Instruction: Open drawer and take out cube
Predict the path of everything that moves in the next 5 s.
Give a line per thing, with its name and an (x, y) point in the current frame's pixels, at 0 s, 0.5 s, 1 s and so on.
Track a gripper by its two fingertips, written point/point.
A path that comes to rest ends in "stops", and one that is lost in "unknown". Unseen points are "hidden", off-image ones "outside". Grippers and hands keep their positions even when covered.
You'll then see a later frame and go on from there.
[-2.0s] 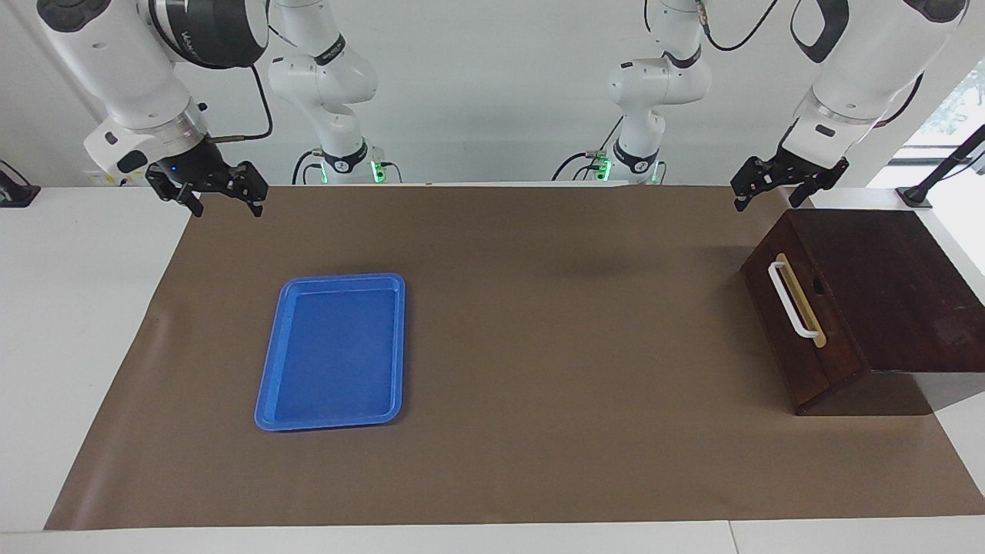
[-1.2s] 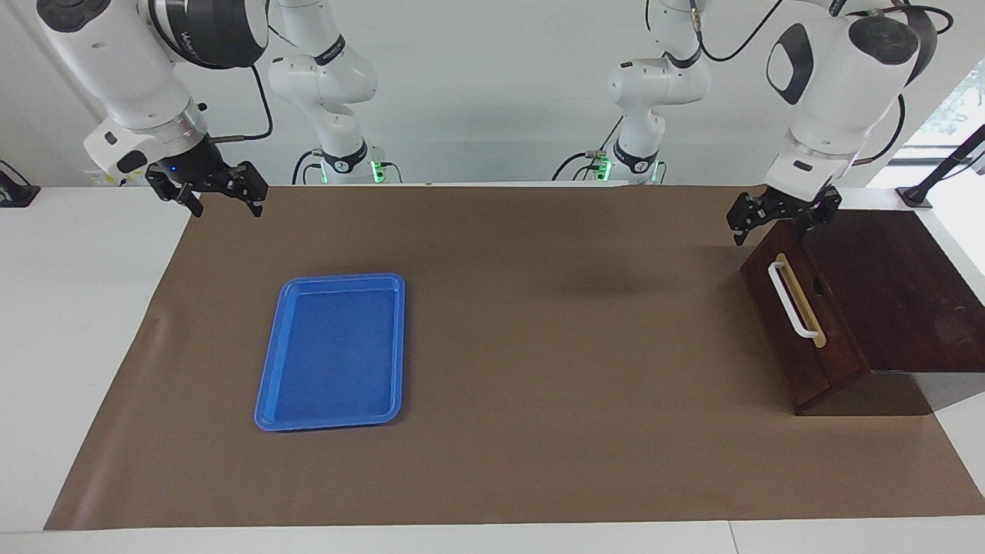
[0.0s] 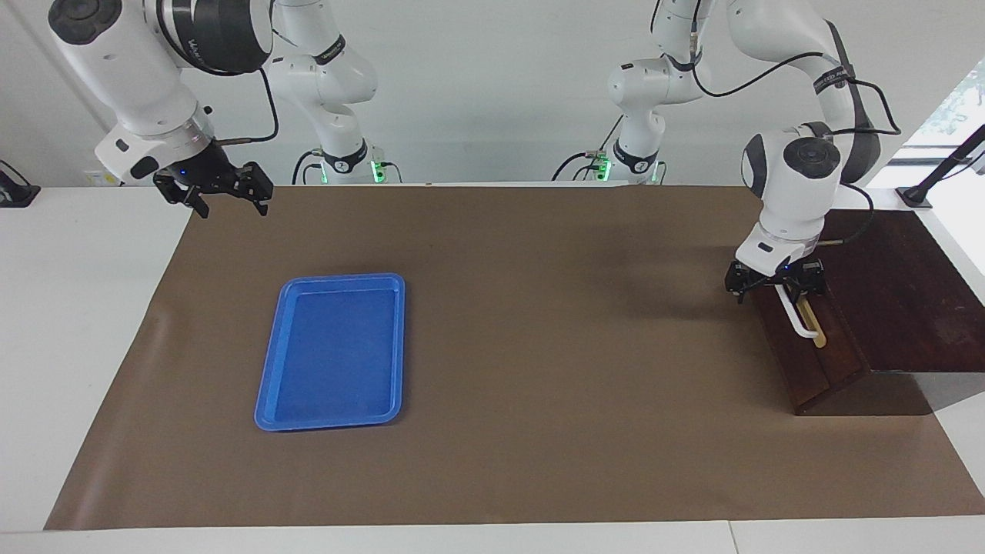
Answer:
wooden drawer with white handle: (859, 306) (859, 306) (834, 306) (794, 306) (780, 306) stops
yellow cube: hidden hidden (791, 274) (773, 274) (760, 274) stops
robot's left gripper: (743, 301)/(793, 300) (746, 303)/(796, 303) (730, 310)/(779, 309) (668, 313)/(715, 310) (660, 312)/(706, 310) (660, 305)/(706, 301) (700, 283)/(740, 264) (787, 272)/(785, 235) (788, 274)/(776, 240) (790, 290)/(771, 256) (780, 298)/(761, 265)

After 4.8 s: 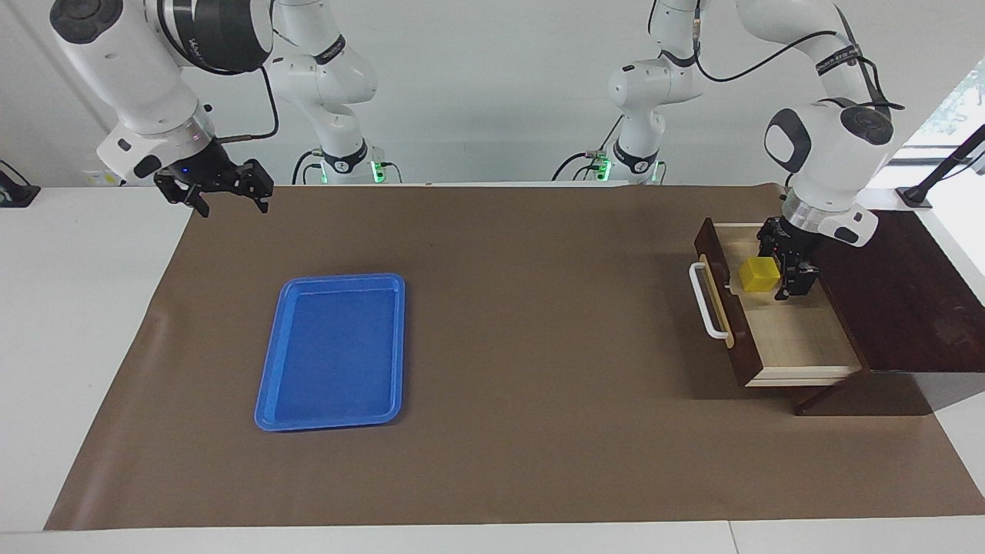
yellow cube: (759, 274) (768, 263) (746, 254) (636, 257) (557, 266) (550, 265) (548, 265) (544, 263) stops
robot's left gripper: (783, 298)/(763, 264) (780, 295)/(768, 276) (769, 266)/(755, 243) (618, 266)/(610, 244) (570, 283)/(561, 261) (568, 282)/(559, 260) (564, 280)/(554, 259) (560, 279)/(551, 258) stops
robot's right gripper: (208, 212)/(262, 209) (210, 214)/(265, 207) (242, 225)/(292, 204) (317, 231)/(350, 193) (381, 237)/(389, 196) (435, 265)/(428, 228) (474, 274)/(464, 238) (513, 287)/(502, 250) (532, 286)/(520, 250) (542, 287)/(530, 252) (544, 285)/(534, 255)

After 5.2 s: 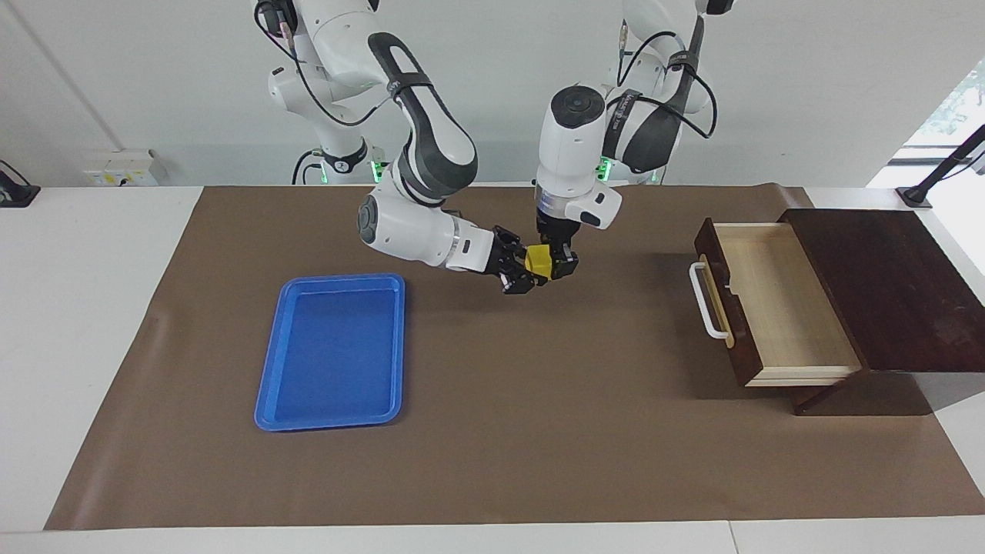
wooden drawer with white handle: (779, 306) (779, 306) (779, 306) (779, 306) (789, 306) (832, 306) (859, 306) stops
yellow cube: (537, 262) (537, 262) (539, 265) (514, 268) (423, 297) (359, 319) (347, 334) stops
robot's left gripper: (556, 278)/(547, 257) (556, 278)/(547, 257) (582, 288)/(564, 253) (656, 311)/(641, 273) (720, 317)/(709, 279) (792, 314)/(781, 277) (802, 310)/(793, 273) (762, 259)/(781, 226) (750, 221)/(791, 203) stops
robot's right gripper: (544, 281)/(537, 260) (544, 281)/(537, 260) (541, 284)/(534, 262) (519, 287)/(512, 265) (427, 317)/(423, 294) (355, 338)/(355, 315) (348, 352)/(349, 330) (352, 358)/(352, 336) (347, 354)/(347, 332) (343, 356)/(343, 317) (307, 322)/(317, 278)

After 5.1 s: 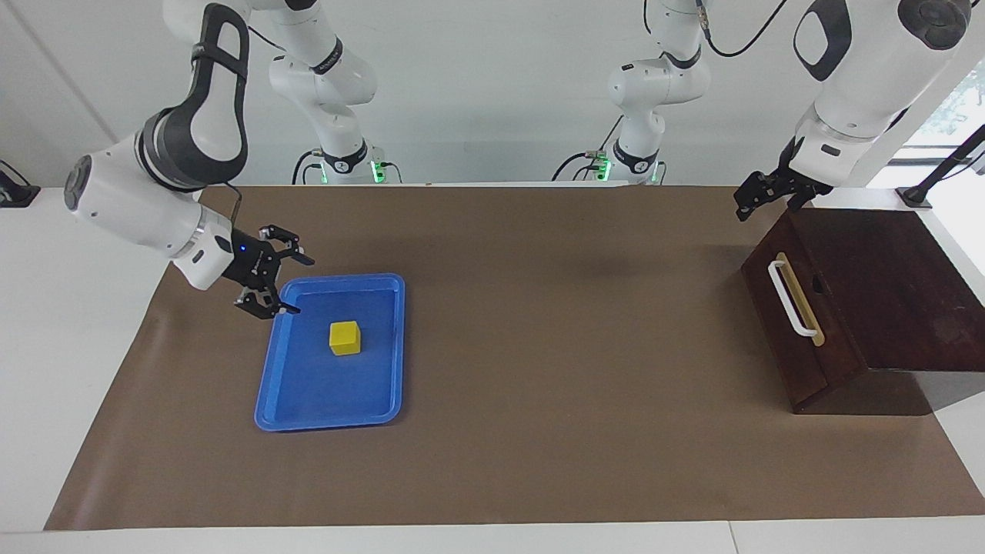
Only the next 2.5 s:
robot's right gripper: (298, 311)/(311, 266) (245, 258)/(281, 218) (204, 190)/(257, 164) (187, 166)/(246, 160) (188, 193)/(245, 188) (181, 192)/(240, 187)

